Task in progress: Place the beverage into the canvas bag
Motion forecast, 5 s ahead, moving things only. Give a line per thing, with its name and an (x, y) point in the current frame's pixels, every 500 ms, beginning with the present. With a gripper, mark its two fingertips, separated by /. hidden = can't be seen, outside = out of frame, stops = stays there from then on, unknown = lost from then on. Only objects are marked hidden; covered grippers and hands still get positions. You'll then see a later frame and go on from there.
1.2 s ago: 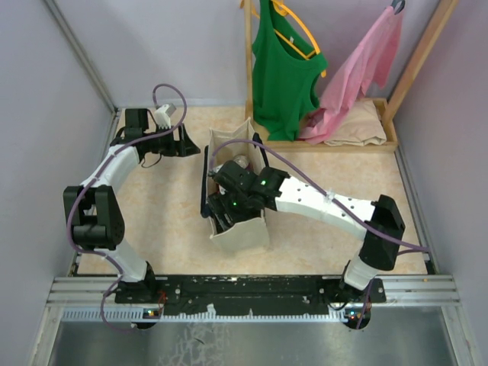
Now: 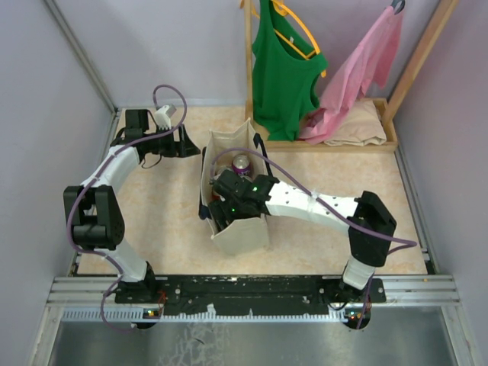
robot's left gripper: (186, 151)/(200, 151) (186, 151)/(200, 152) (186, 151)/(200, 152) (186, 150)/(200, 150) (186, 150)/(200, 151) (186, 150)/(200, 150) (185, 143)/(198, 144) (164, 128)/(177, 127) (176, 144)/(188, 147) (190, 168)/(201, 173) (203, 177)/(213, 183)
robot's right gripper: (224, 234)/(240, 225) (224, 233)/(240, 224) (224, 232)/(240, 223) (226, 230)/(244, 221) (228, 225)/(251, 212) (228, 199)/(251, 189) (214, 160)/(237, 152) (234, 156)/(259, 148) (253, 145)/(279, 139) (256, 149)/(283, 142) (255, 165)/(276, 159)

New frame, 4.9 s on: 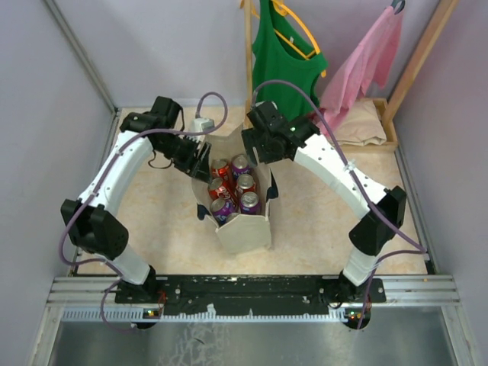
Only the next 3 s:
purple soda can: (241, 165) (242, 165) (251, 162) (253, 161) (252, 161) (247, 161) (247, 161)
red soda can: (220, 169) (222, 169) (231, 164) (233, 162) (234, 169) stops
red soda can: (221, 191) (223, 189) (228, 184) (231, 182) (230, 187) stops
robot's left gripper: (201, 175)/(212, 181) (213, 177)/(213, 177) (216, 165)/(216, 165) (217, 163)/(217, 163) (219, 169)/(219, 169) (208, 153)/(223, 165) (195, 137)/(212, 149)
robot's right gripper: (254, 162)/(277, 156) (265, 168)/(265, 168) (269, 168)/(269, 168) (269, 166)/(269, 166) (269, 167)/(269, 167) (254, 167)/(282, 160) (263, 150)/(292, 147)

